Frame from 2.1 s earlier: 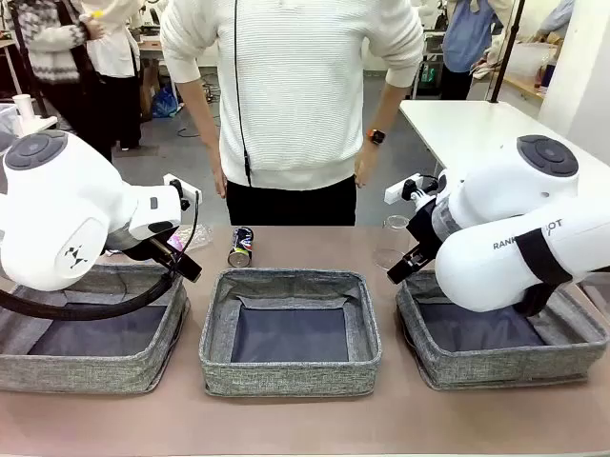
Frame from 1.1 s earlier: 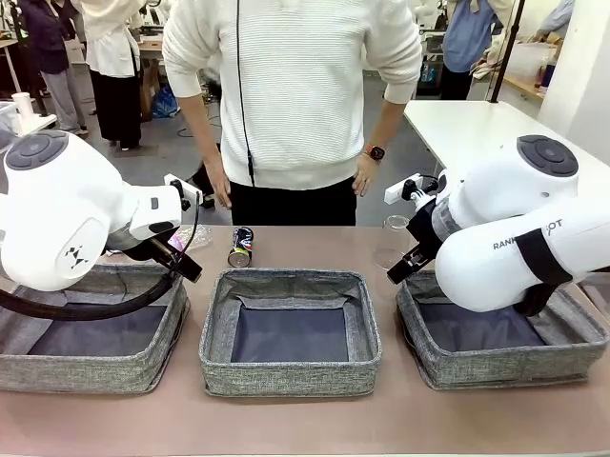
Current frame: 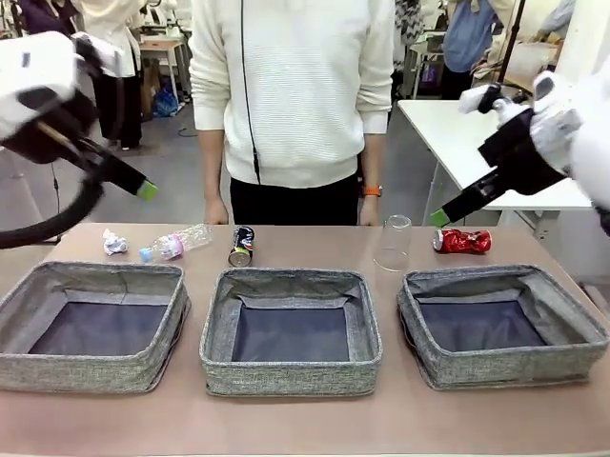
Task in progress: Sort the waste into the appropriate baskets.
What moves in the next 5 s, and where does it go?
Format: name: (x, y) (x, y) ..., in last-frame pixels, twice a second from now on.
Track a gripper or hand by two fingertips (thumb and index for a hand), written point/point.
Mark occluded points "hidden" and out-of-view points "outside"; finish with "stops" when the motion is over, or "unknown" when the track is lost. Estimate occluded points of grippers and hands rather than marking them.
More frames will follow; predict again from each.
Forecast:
hand on the left: (227, 228)/(218, 236) (227, 228)/(218, 236) (227, 228)/(218, 236) (197, 210)/(182, 221) (169, 199)/(141, 213) (165, 201)/(130, 214) (165, 202)/(131, 215) (166, 203)/(133, 216) stops
robot's left gripper: (154, 196)/(115, 168) (20, 207)/(27, 217) outside outside outside outside (35, 203)/(15, 209) (63, 214)/(34, 210) (103, 209)/(68, 208) (109, 217)/(75, 219) (115, 236)/(82, 238)
robot's right gripper: (472, 194)/(440, 215) (538, 225)/(541, 210) (591, 229)/outside (590, 239)/outside stops

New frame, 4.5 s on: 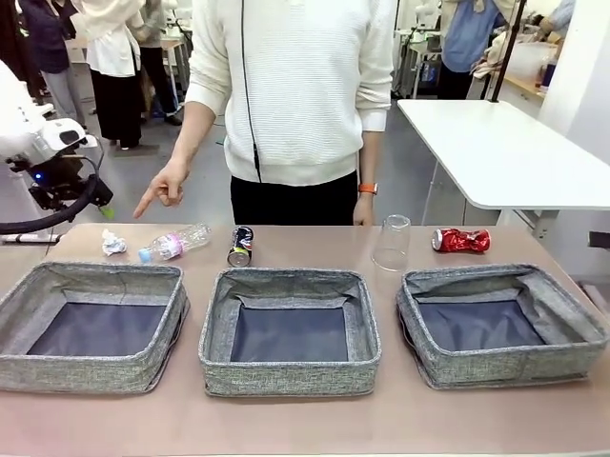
crumpled white paper: (114, 244) (114, 244) (114, 244) (114, 244) (114, 245) (103, 218) (74, 170) (77, 153) (126, 136) (249, 91) (294, 57)
hand on the left: (168, 204)/(135, 217) (168, 204)/(136, 217) (169, 205)/(137, 217) (169, 204)/(137, 216) (169, 204)/(137, 215) (177, 208)/(155, 218) (205, 220)/(195, 228) (222, 228)/(214, 237) (211, 228)/(202, 238) (219, 228)/(210, 237) (238, 228)/(230, 237)
hand on the right: (355, 225)/(362, 234) (354, 225)/(362, 235) (354, 226)/(361, 235) (354, 226)/(361, 235) (354, 226)/(361, 235) (351, 226)/(359, 236) (343, 226)/(351, 236) (333, 226)/(340, 235) (330, 226)/(338, 236) (330, 227)/(337, 237) (348, 228)/(355, 238)
robot's left gripper: (109, 217)/(75, 219) (115, 236)/(82, 238) (118, 237)/(92, 239) (116, 240)/(102, 241) (110, 242)/(108, 242) (106, 233)/(103, 234) (59, 152)/(56, 153) (61, 157)/(58, 157) (89, 130)/(85, 130) (256, 85)/(251, 85) (288, 40)/(283, 41)

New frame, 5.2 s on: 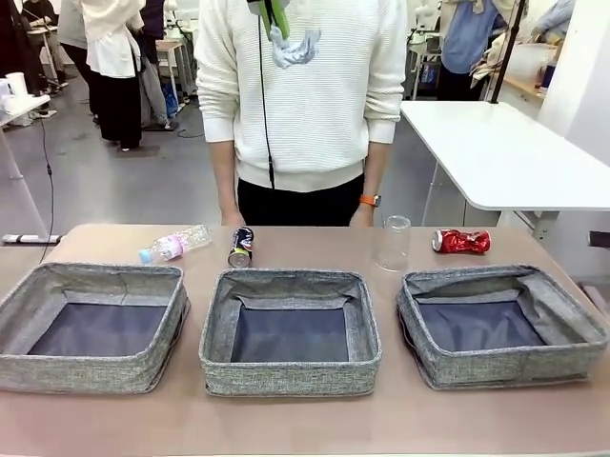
crumpled white paper: (295, 49) (297, 51) (297, 50) (297, 50) (297, 50) (297, 51) (294, 156) (294, 232) (295, 295) (293, 334) (287, 338)
hand on the left: (244, 228)/(235, 237) (242, 227)/(234, 237) (241, 227)/(233, 237) (275, 209)/(272, 226) (292, 210)/(282, 234) (291, 212)/(276, 237) (291, 212)/(278, 237) (275, 217)/(264, 237) (255, 224)/(245, 237) (238, 228)/(229, 237) (225, 228)/(216, 237)
robot's left gripper: (287, 37)/(282, 38) (289, 40)/(283, 41) (289, 40)/(283, 41) (289, 40)/(283, 41) (289, 40)/(283, 41) (289, 40)/(283, 41) (289, 123)/(284, 124) (282, 300)/(278, 300) (300, 299)/(291, 300) (316, 295)/(270, 301) (317, 292)/(271, 298)

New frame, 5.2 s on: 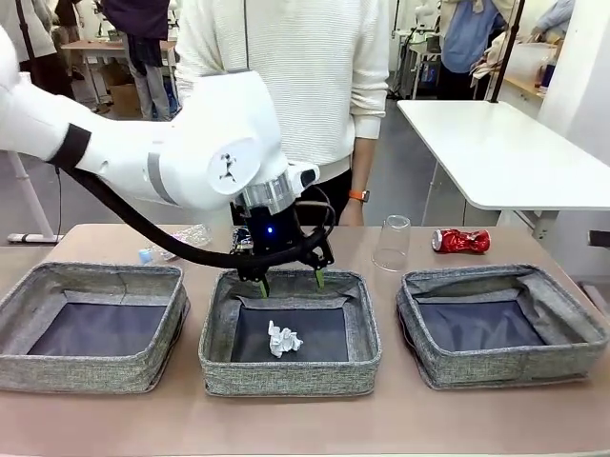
hand on the left: (219, 228)/(211, 237) (218, 228)/(209, 237) (216, 228)/(207, 237) (214, 228)/(206, 237) (230, 227)/(221, 237) (241, 226)/(233, 236) stops
hand on the right: (340, 227)/(347, 236) (335, 227)/(342, 236) (329, 227)/(337, 236) (324, 227)/(332, 236) (337, 226)/(345, 235) (356, 225)/(364, 228) (397, 197)/(413, 209) (411, 193)/(441, 205) stops
robot's left gripper: (321, 285)/(271, 293) (242, 194)/(202, 225) outside/(4, 237) stops
robot's right gripper: (592, 237)/outside (592, 237)/outside (592, 237)/outside (592, 237)/outside (592, 237)/outside (592, 237)/outside (592, 237)/outside (592, 237)/outside (585, 245)/(597, 215) (515, 205)/(498, 213) (514, 206)/(503, 228)

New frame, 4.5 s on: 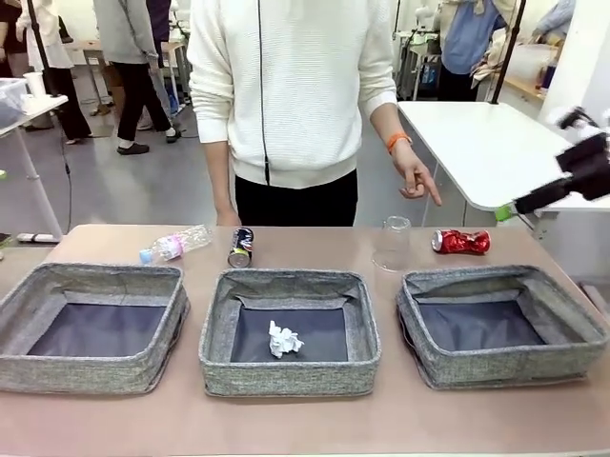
crushed red can: (461, 242) (461, 242) (461, 242) (461, 242) (461, 242) (461, 242) (462, 242) (463, 243) (472, 236) (511, 200) (557, 237)
hand on the left: (240, 226)/(232, 236) (240, 226)/(231, 236) (239, 226)/(231, 236) (239, 226)/(230, 236) (238, 226)/(230, 236) (238, 226)/(230, 236) (238, 226)/(230, 236) (238, 226)/(230, 236) (239, 226)/(230, 236) (235, 226)/(227, 237) (218, 227)/(210, 237)
hand on the right: (411, 192)/(440, 205) (410, 192)/(439, 204) (410, 192)/(438, 204) (410, 192)/(438, 204) (410, 192)/(438, 204) (409, 193)/(438, 205) (408, 194)/(437, 207) (410, 195)/(438, 208) (406, 197)/(431, 208) (380, 199)/(392, 208) (345, 221)/(354, 229)
robot's right gripper: (515, 205)/(498, 213) (514, 206)/(503, 228) (511, 230)/(505, 253) (481, 230)/(481, 251) (463, 223)/(467, 245) (455, 232)/(459, 252) (455, 236)/(459, 251) (456, 241)/(457, 250) (457, 241)/(458, 247) (493, 203)/(487, 205) (551, 228)/(539, 232)

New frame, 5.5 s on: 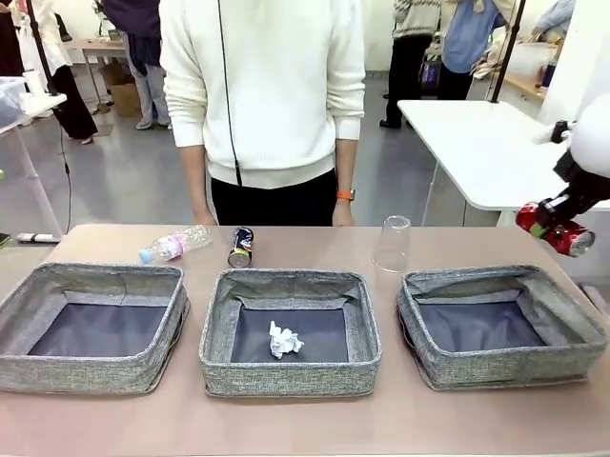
crushed red can: (555, 229) (505, 198) (420, 145) (370, 91) (348, 74) (338, 70) stops
hand on the left: (216, 227)/(208, 237) (221, 226)/(213, 236) (244, 226)/(236, 237) (262, 226)/(253, 236) (257, 226)/(248, 236) (252, 226)/(243, 236) (249, 226)/(240, 236) (239, 223)/(227, 235) (216, 218)/(197, 231) (194, 213)/(167, 227) (183, 213)/(149, 229)
hand on the right: (334, 227)/(341, 236) (338, 227)/(345, 236) (351, 227)/(357, 238) (367, 228)/(372, 239) (360, 228)/(366, 239) (353, 228)/(359, 239) stops
robot's right gripper: (551, 227)/(538, 231) (517, 216)/(501, 217) (424, 149)/(403, 150) (376, 90)/(354, 94) (353, 81)/(331, 83) (343, 82)/(320, 81) stops

